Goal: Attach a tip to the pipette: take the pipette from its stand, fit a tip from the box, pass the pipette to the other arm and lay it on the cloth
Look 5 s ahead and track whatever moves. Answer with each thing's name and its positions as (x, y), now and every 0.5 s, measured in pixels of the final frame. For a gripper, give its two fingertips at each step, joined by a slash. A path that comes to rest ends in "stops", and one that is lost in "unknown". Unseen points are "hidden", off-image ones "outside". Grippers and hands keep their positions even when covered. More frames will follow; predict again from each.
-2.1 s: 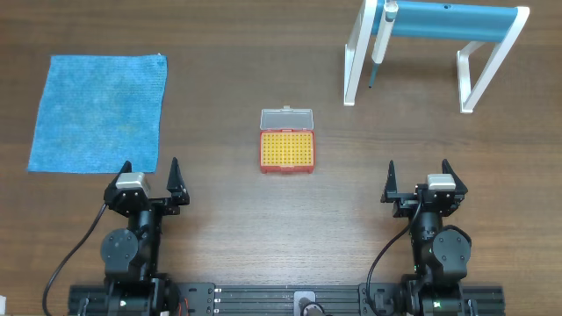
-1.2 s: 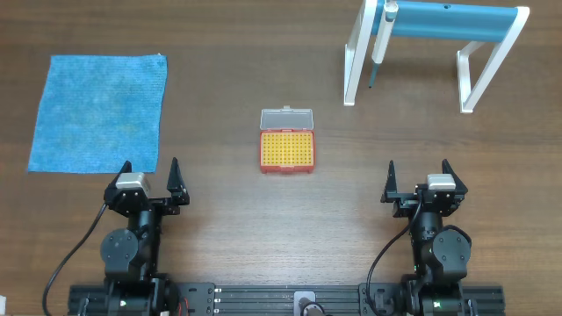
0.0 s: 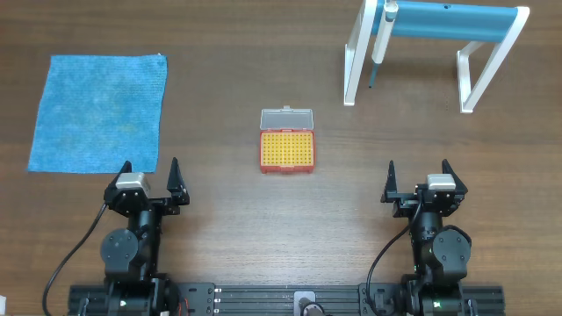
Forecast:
robot's right gripper: (392, 163)/(440, 161) (392, 163)/(440, 161) (391, 163)/(439, 161) (392, 91)/(442, 88) (371, 69)/(412, 71) (373, 54)/(417, 54) (375, 45)/(419, 47) (372, 44)/(416, 46) (374, 42)/(417, 45) (389, 40)/(398, 41) (386, 39)/(391, 39)

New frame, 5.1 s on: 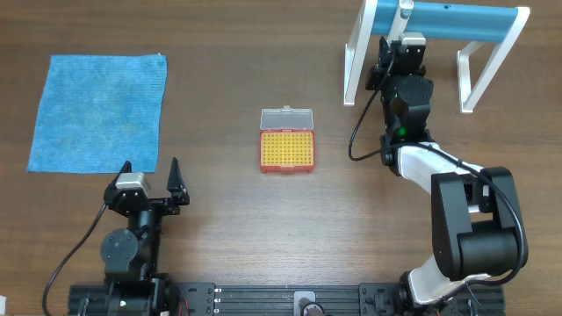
white and blue pipette: (394, 36) (401, 36) (381, 55) (321, 87) (288, 106) (280, 109) stops
robot's right gripper: (387, 39)/(392, 39) (394, 33)/(400, 34) (372, 53)/(377, 52) (307, 88)/(311, 85) (273, 116)/(276, 112) stops

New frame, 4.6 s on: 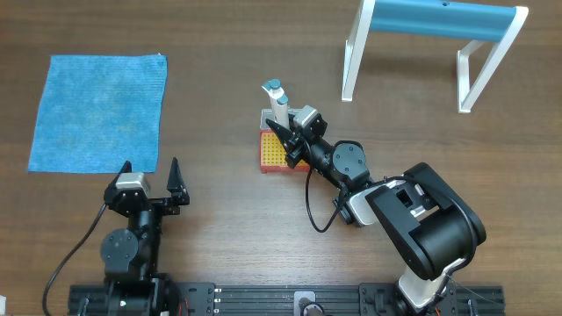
white and blue pipette: (280, 110) (280, 111) (279, 110) (280, 110) (280, 110) (283, 106) (289, 104) (287, 133) (297, 120) (308, 108) (299, 118)
yellow pipette tip: hidden hidden hidden hidden hidden hidden hidden (310, 196) (305, 193) (288, 191) (284, 205)
robot's left gripper: (132, 161)/(174, 159) (132, 161)/(174, 159) (132, 161)/(174, 159) (132, 161)/(174, 159) (132, 161)/(174, 159) (132, 161)/(174, 159) (132, 161)/(174, 159) (132, 161)/(174, 159) (132, 161)/(174, 159) (169, 163)/(194, 163) (210, 173)/(201, 166)
robot's right gripper: (271, 117)/(274, 114) (271, 118)/(274, 115) (271, 118)/(274, 115) (271, 119)/(274, 115) (271, 119)/(274, 115) (271, 111)/(275, 108) (277, 114)/(280, 110) (278, 152)/(281, 148) (284, 139)/(288, 135) (286, 125)/(290, 124) (278, 137)/(281, 136)

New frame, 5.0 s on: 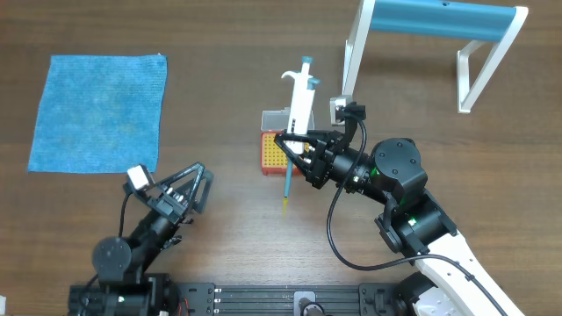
white and blue pipette: (299, 118) (294, 123) (288, 132) (284, 138) (284, 138) (261, 129) (223, 117) (120, 96) (80, 90) (84, 92) (90, 92)
yellow pipette tip: (284, 205) (284, 212) (285, 226) (286, 234) (287, 235) (280, 213) (254, 191) (150, 170) hidden hidden hidden
robot's left gripper: (210, 173)/(201, 166) (235, 132)/(234, 127) (277, 117)/(273, 125) (294, 128)/(290, 139) (293, 129)/(293, 130) (253, 96)/(253, 96) (238, 113)/(241, 110) (100, 88)/(106, 84) (59, 66)/(66, 65) (87, 81)/(94, 82) (91, 78)/(98, 79)
robot's right gripper: (278, 137)/(281, 136) (274, 144)/(277, 142) (269, 156)/(271, 154) (267, 163)/(268, 161) (266, 164)/(267, 163) (290, 176)/(292, 163) (337, 126)/(352, 124) (399, 114)/(430, 129) (417, 119)/(449, 137) (406, 90)/(439, 106) (406, 90)/(439, 106)

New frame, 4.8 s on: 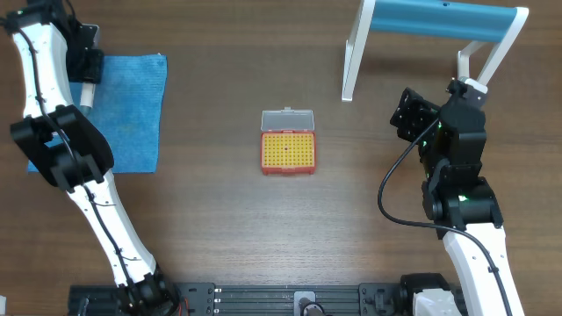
white and blue pipette: (89, 90) (91, 95) (93, 98) (94, 99) (95, 101) (90, 103) stops
robot's left gripper: (90, 77)/(97, 78) (98, 83)/(104, 83) (94, 86)/(100, 86) (94, 86)/(101, 86) (88, 90)/(110, 89) (62, 57)/(101, 54) (74, 51)/(127, 55) (93, 170)/(145, 171) (99, 191)/(149, 190) (99, 191)/(149, 190) (122, 108)/(170, 118)
robot's right gripper: (406, 90)/(439, 106) (406, 90)/(439, 106) (406, 90)/(439, 105) (406, 90)/(439, 105) (407, 89)/(439, 105) (416, 72)/(455, 81) (416, 149)/(464, 143) (404, 179)/(449, 171) (392, 217)/(430, 208) stops

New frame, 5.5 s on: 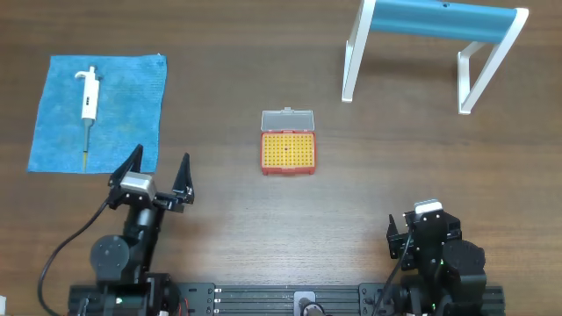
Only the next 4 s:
robot's left gripper: (144, 145)/(185, 154) (154, 157)/(192, 164) stops
robot's right gripper: (392, 217)/(430, 208) (392, 217)/(430, 208) (392, 217)/(430, 208) (392, 217)/(430, 208) (398, 165)/(441, 158) (390, 165)/(429, 159) stops

